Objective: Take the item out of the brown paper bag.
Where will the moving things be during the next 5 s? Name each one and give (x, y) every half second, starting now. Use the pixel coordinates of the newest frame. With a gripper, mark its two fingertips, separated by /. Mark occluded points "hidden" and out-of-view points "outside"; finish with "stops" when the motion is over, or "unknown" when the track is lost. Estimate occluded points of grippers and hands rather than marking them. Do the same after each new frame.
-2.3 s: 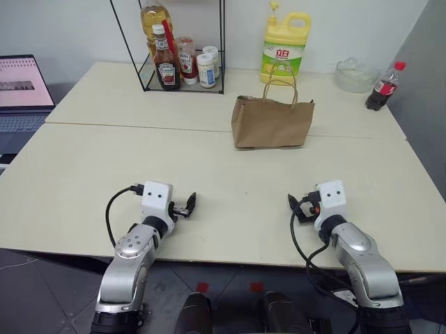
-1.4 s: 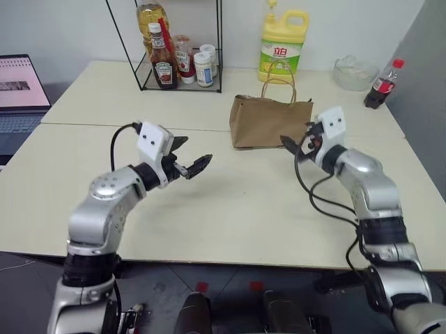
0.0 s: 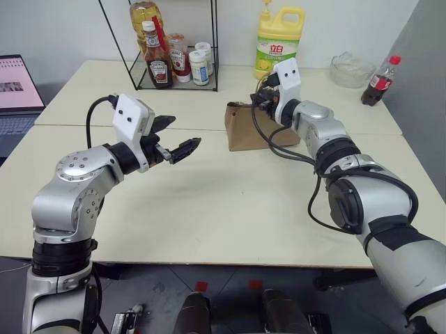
brown paper bag: (265, 125) (264, 126) (262, 127) (261, 128) (261, 129) (261, 129) (260, 129) (260, 129) (259, 129) (256, 129) (238, 131)
left gripper: (201, 138)/(176, 118) (200, 138)/(175, 117) (199, 139)/(174, 119) (199, 140)/(174, 120) (200, 140)/(175, 120) (201, 137)/(175, 118) (203, 133)/(178, 112) (203, 133)/(177, 113) (202, 133)/(176, 113) (200, 137)/(174, 118) (199, 155)/(173, 137)
right gripper: (250, 95)/(258, 90) (250, 92)/(254, 90) (244, 89)/(248, 87) (245, 95)/(254, 89) (251, 104)/(267, 93) (261, 109)/(278, 97) (252, 100)/(267, 93) (250, 96)/(261, 91) (249, 92)/(255, 89) (241, 91)/(245, 89) (216, 88)/(220, 85)

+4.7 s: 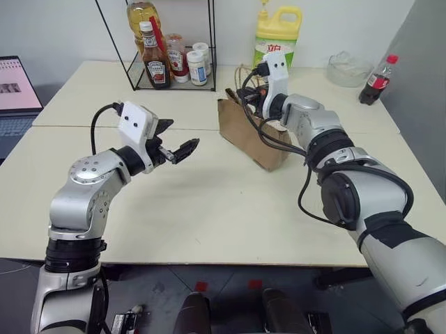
brown paper bag: (254, 129) (228, 132) (210, 142) (193, 146) (205, 129) (208, 130) (200, 137) (206, 133) (211, 136) (216, 139) (220, 142)
left gripper: (199, 139)/(174, 120) (199, 165)/(173, 148) (194, 171)/(166, 157) (191, 174)/(163, 160) (193, 171)/(165, 158) (196, 170)/(168, 157) (198, 168)/(171, 155) (201, 167)/(174, 155) (203, 167)/(176, 154) (204, 166)/(179, 153) (202, 164)/(176, 151)
right gripper: (236, 92)/(240, 89) (203, 86)/(206, 83) (178, 90)/(181, 87) (171, 85)/(174, 81) (186, 68)/(190, 65) (182, 68)/(185, 64) (190, 77)/(193, 74) (195, 81)/(200, 72) (201, 100)/(207, 80) (206, 119)/(214, 88) (238, 147)/(253, 123)

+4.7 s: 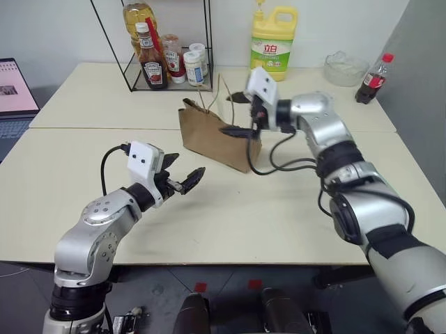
brown paper bag: (220, 136) (220, 146) (222, 153) (225, 156) (226, 157) (226, 156) (226, 154) (226, 148) (226, 146) stops
left gripper: (205, 167)/(179, 154) (200, 162)/(174, 149) (198, 170)/(172, 162) (195, 181)/(169, 178) (193, 178)/(166, 175) (193, 176)/(166, 173) (193, 174)/(166, 171) (191, 173)/(164, 170) (189, 171)/(162, 169) (189, 170)/(162, 167) (183, 135)/(156, 129)
right gripper: (219, 129)/(226, 99) (251, 159)/(271, 139) (282, 184)/(309, 175) (295, 194)/(323, 190) (292, 191)/(319, 187) (291, 189)/(318, 184) (291, 187)/(317, 182) (289, 188)/(315, 182) (287, 187)/(314, 181) (287, 186)/(315, 179) (277, 181)/(305, 172)

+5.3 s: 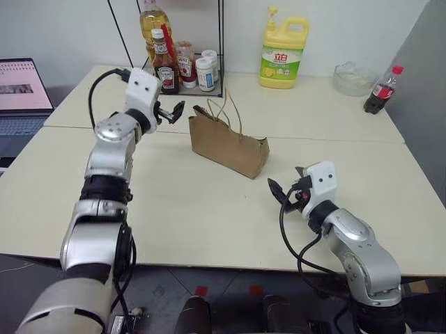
brown paper bag: (228, 143) (229, 143) (221, 160) (214, 168) (212, 171) (212, 171) (213, 171) (216, 167) (219, 163) stops
left gripper: (184, 101)/(159, 92) (208, 110)/(194, 102) (194, 155)/(184, 146) (187, 176)/(178, 152) (178, 195)/(176, 163) (184, 209)/(188, 178) (203, 198)/(204, 183) (223, 169)/(220, 166) (233, 149)/(230, 146) (229, 145)/(226, 143) (225, 141)/(223, 138)
right gripper: (268, 178)/(295, 167) (268, 181)/(296, 170) (266, 183)/(293, 172) (265, 184)/(292, 173) (264, 187)/(290, 174) (267, 189)/(291, 174) (268, 190)/(290, 172) (255, 212)/(266, 184) (221, 224)/(220, 194) (180, 219)/(175, 196) (202, 210)/(201, 207)

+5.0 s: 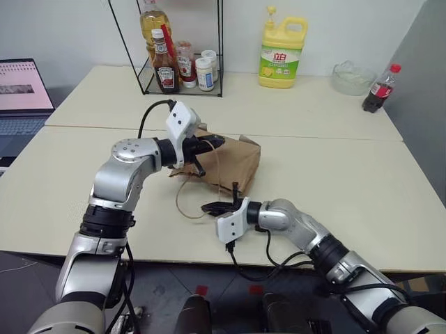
brown paper bag: (218, 161) (226, 166) (229, 164) (226, 162) (225, 166) (222, 166) (222, 166) (226, 159) (228, 164) (227, 166) (230, 163)
left gripper: (225, 141)/(223, 138) (223, 114)/(220, 111) (220, 109)/(217, 106) (213, 86)/(210, 83) (216, 97)/(213, 95) (219, 99)/(216, 97) (220, 99)/(217, 97) (219, 97)/(216, 95) stops
right gripper: (202, 210)/(201, 207) (232, 221)/(231, 217) (237, 216)/(236, 214) (238, 222)/(238, 219) (244, 241)/(242, 205) (233, 199)/(245, 172) (196, 177)/(200, 173) (220, 164)/(224, 161) (218, 176)/(222, 158) (214, 183)/(217, 154) (220, 182)/(223, 153)

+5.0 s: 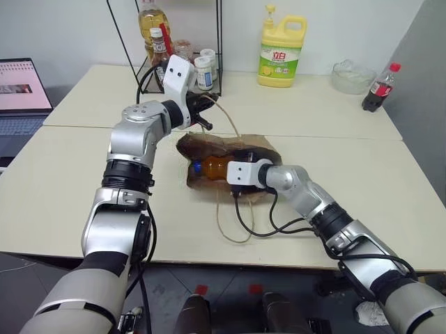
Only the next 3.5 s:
brown paper bag: (230, 163) (226, 161) (224, 156) (224, 154) (223, 153) (223, 153) (222, 150) (218, 144)
orange soda bottle with blue cap: (224, 168) (217, 163) (248, 116) (314, 122) (311, 169) (309, 173) (311, 175) (307, 173)
left gripper: (219, 96)/(216, 94) (215, 99)/(212, 96) (212, 101)/(210, 98) (211, 100)/(208, 97) (213, 101)/(210, 98) (213, 101)/(210, 98) (210, 86)/(206, 82) (190, 85)/(164, 68)
right gripper: (220, 182)/(223, 153) (220, 180)/(226, 148) (244, 140)/(264, 102) (307, 136)/(325, 115) (307, 184)/(323, 161) (306, 186)/(323, 163) (290, 159)/(314, 141) (296, 160)/(323, 145)

